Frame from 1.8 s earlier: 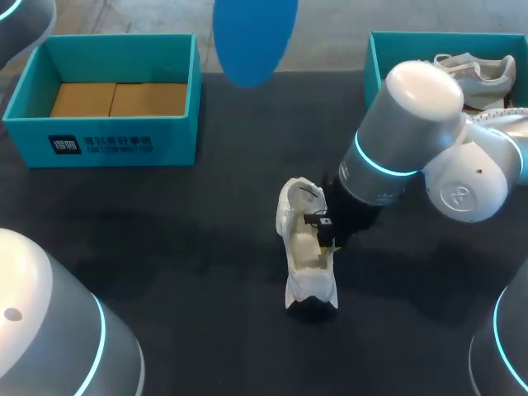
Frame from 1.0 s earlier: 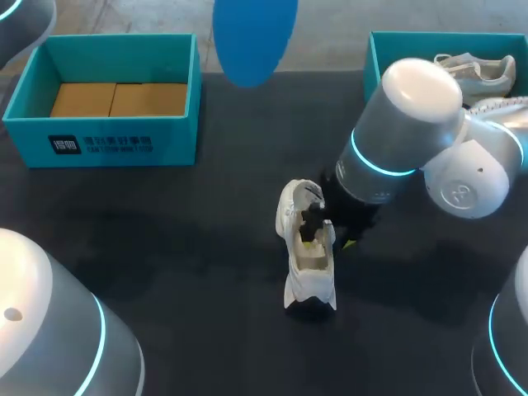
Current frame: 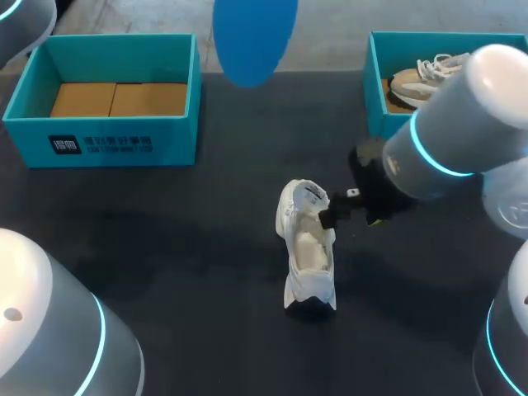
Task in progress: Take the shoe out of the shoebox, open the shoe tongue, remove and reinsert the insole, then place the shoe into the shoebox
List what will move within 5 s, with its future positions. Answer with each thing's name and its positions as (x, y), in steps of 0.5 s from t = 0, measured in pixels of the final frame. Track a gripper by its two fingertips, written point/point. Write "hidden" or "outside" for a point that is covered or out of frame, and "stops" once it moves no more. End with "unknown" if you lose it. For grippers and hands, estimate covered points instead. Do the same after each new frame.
black and blue insole: (254, 31) (254, 31) (254, 31) (254, 31) (254, 31) (254, 31) (257, 30) (264, 25) (268, 20) (264, 15) (259, 9)
robot's right gripper: (322, 228)/(363, 222) (342, 218)/(376, 211) (348, 217)/(378, 212) (362, 182)/(388, 197) (370, 171)/(388, 193) (360, 158)/(371, 182) (358, 137)/(364, 165) stops

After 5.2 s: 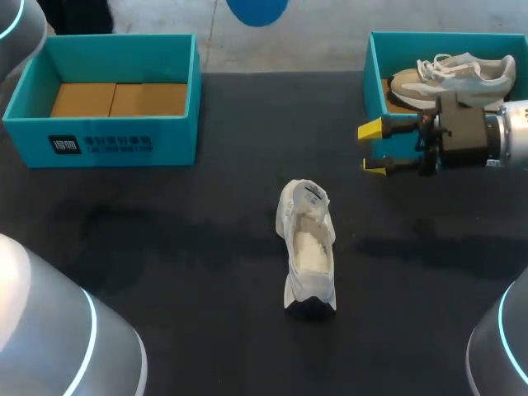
black and blue insole: (257, 7) (248, 15) (240, 31) (234, 54) (242, 83) (244, 127) (240, 151) (237, 136) (248, 129) (259, 120) (261, 123)
robot's left gripper: outside outside (236, 30)/(236, 33) (225, 62)/(225, 64) (231, 78)/(230, 80) (228, 154)/(228, 155) (228, 188)/(228, 189) (223, 182)/(223, 182) (231, 164)/(231, 164) (244, 154)/(244, 154) (249, 158)/(249, 158)

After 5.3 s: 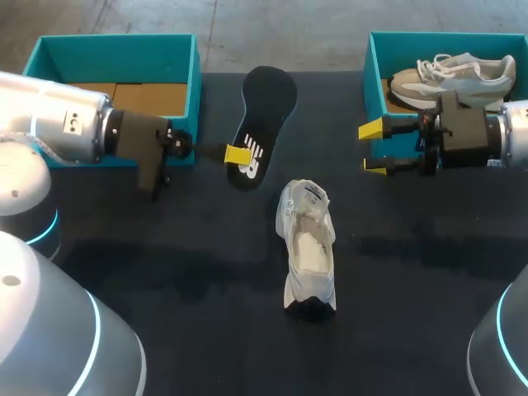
robot's right gripper: (359, 136)/(364, 163) (359, 133)/(364, 162) (340, 105)/(345, 142) (309, 86)/(316, 127) (299, 80)/(303, 122) (286, 79)/(288, 123) (273, 69)/(275, 105) (272, 74)/(273, 92) (272, 78)/(273, 92) (273, 86)/(273, 89) (273, 77)/(274, 95)

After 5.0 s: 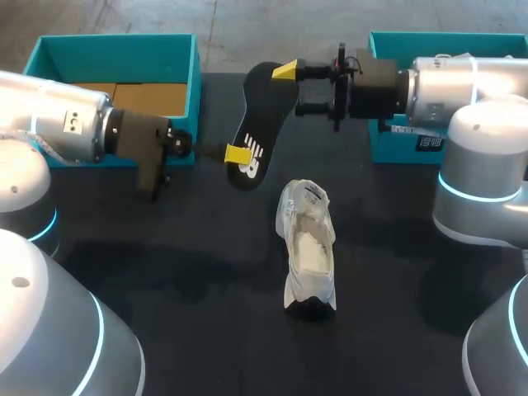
black and blue insole: (262, 122) (262, 116) (261, 117) (258, 120) (263, 132) (273, 150) (278, 157) (280, 163) stops
robot's left gripper: (249, 157)/(249, 157) (249, 157)/(249, 157) (248, 154)/(248, 155) (246, 154)/(245, 156) (230, 148)/(226, 155) (198, 127)/(183, 145) (186, 99)/(160, 123) (191, 84)/(159, 106) (212, 86)/(172, 107) (245, 74)/(199, 91) (270, 57)/(220, 64)
robot's right gripper: (273, 77)/(274, 95) (273, 84)/(273, 87) (272, 86)/(272, 89) (269, 90)/(269, 92) (272, 102)/(272, 104) (281, 121)/(282, 123) (286, 130)/(287, 132) (288, 137)/(288, 138) stops

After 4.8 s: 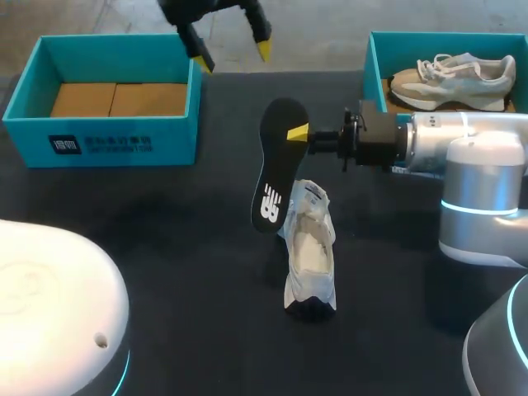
robot's left gripper: (261, 58)/(213, 70) (281, 62)/(229, 63) (295, 65)/(242, 60) (307, 62)/(255, 59) (293, 51)/(242, 58) (251, 65)/(208, 82) (232, 62)/(204, 88) (216, 66)/(204, 96) (216, 73)/(209, 102) (224, 99)/(224, 125) (242, 110)/(243, 135)

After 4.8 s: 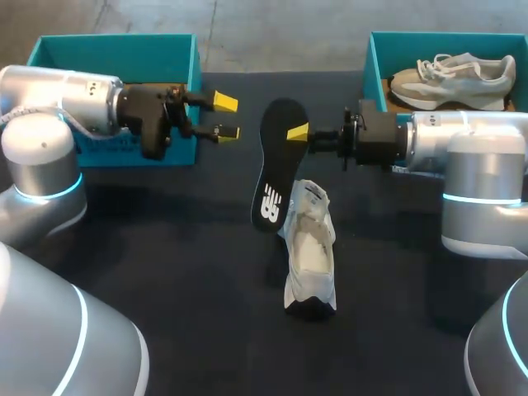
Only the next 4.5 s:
robot's left gripper: (235, 106)/(237, 131) (245, 113)/(246, 137) (255, 126)/(256, 141) (271, 128)/(272, 139) (279, 130)/(279, 138) (281, 131)/(281, 135) (286, 131)/(286, 133) (284, 128)/(284, 133) (280, 128)/(280, 132) (280, 131)/(280, 132)

